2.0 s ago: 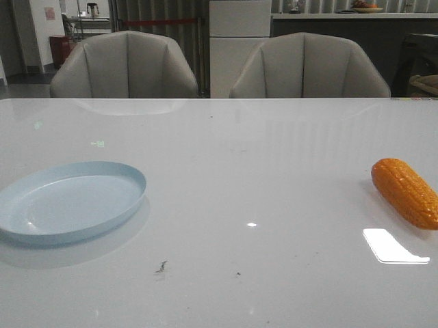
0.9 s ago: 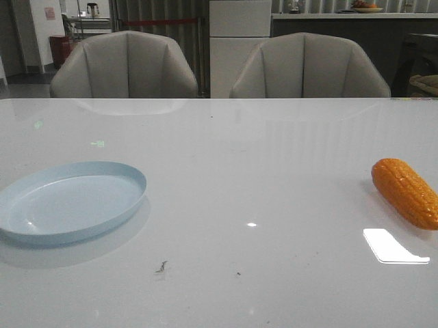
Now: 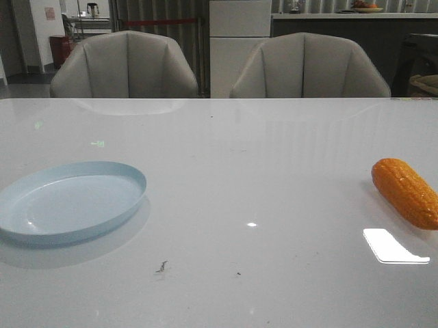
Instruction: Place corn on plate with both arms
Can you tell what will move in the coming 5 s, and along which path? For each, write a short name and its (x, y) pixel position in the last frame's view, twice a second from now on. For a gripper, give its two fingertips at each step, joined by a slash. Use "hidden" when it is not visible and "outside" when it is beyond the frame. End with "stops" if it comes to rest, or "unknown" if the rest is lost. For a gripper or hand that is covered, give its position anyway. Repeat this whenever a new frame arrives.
light blue plate: (70, 202) (70, 202) (70, 202) (70, 202) (70, 202) (70, 202) (94, 157) (162, 100) (211, 180) (230, 211) (230, 212)
robot's left gripper: outside outside outside outside/(14, 160) outside/(26, 202) (7, 207)/(16, 206) (38, 148)/(46, 146) (107, 118)/(114, 113) (163, 196)/(171, 193) (160, 197)/(186, 192) outside

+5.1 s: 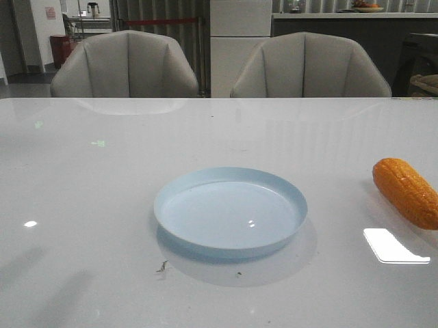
orange corn cob: (408, 194) (408, 194) (408, 194) (408, 194) (408, 194) (400, 189) (399, 187) (391, 184) (286, 128) (223, 183) (228, 197)
robot's right gripper: outside outside outside (434, 120)/outside (395, 176)/(431, 179) (377, 189)/(413, 196) (376, 191)/(411, 197) (365, 181)/(398, 185) (261, 114)/(290, 116) (182, 185)/(213, 180) (195, 205)/(230, 194)

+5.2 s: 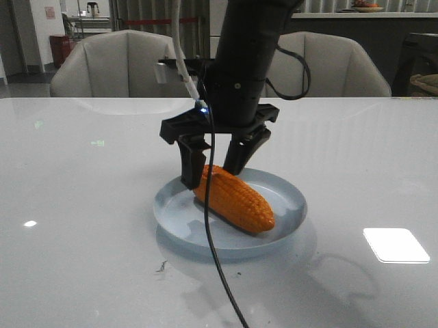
robot's right gripper: (190, 191)/(225, 181) (261, 49)/(297, 49) (419, 0)/outside outside outside stops

